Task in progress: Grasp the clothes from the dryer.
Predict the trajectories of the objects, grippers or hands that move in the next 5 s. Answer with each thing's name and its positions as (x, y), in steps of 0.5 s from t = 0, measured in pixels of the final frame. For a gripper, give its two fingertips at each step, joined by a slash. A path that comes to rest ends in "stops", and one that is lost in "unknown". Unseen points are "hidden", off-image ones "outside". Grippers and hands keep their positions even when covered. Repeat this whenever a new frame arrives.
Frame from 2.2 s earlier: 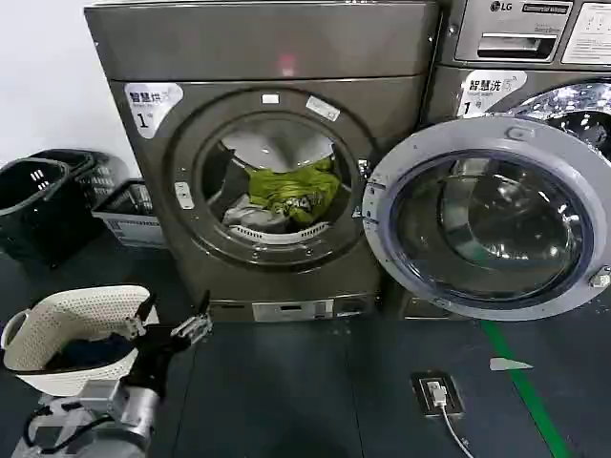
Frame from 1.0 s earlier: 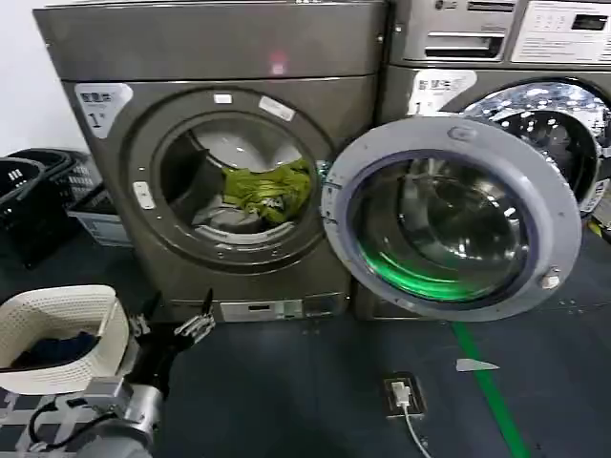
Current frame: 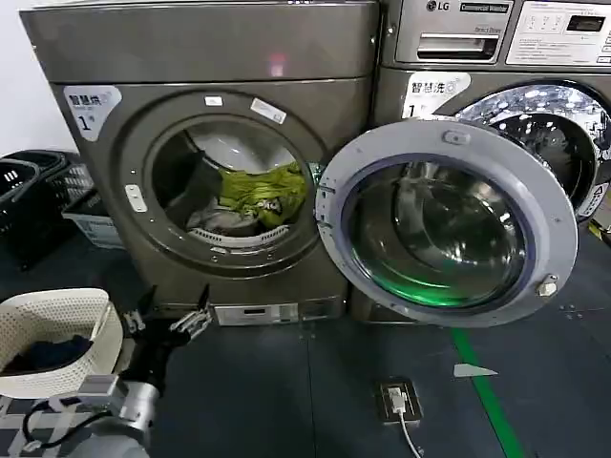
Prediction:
light grey garment: (221, 219) (219, 228) (217, 237) (212, 248) (208, 259) (206, 265) stops
black two-finger gripper: (155, 286)/(207, 284) (154, 286)/(207, 284) (153, 286)/(206, 284) (154, 285)/(206, 284) (154, 286)/(206, 284) (157, 282)/(209, 281) (165, 273)/(213, 274) (190, 244)/(229, 248) (204, 218)/(239, 222) (215, 201)/(247, 206) (227, 198)/(256, 206)

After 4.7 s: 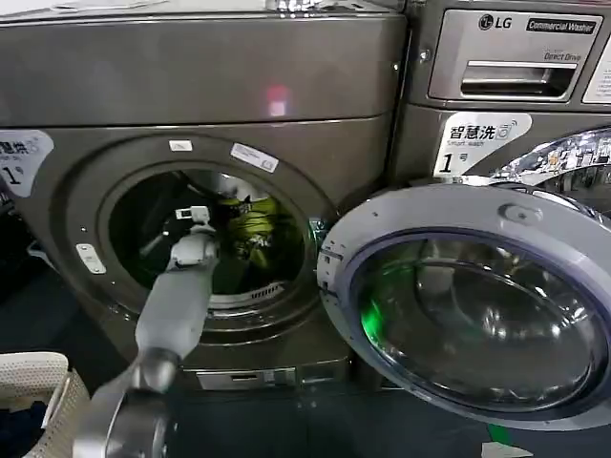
light grey garment: (203, 269) (203, 269) (203, 269) (203, 269) (204, 269) (205, 270) (213, 267) (233, 256) (253, 246) (260, 235) (248, 225)
black two-finger gripper: (220, 196)/(250, 201) (232, 200)/(260, 210) (221, 222)/(241, 234) (210, 243)/(222, 258) (202, 261)/(207, 277) (202, 267)/(207, 276) (210, 263)/(214, 269) (228, 246)/(232, 252) (247, 230)/(250, 235) (252, 216)/(256, 220) (238, 207)/(242, 209)

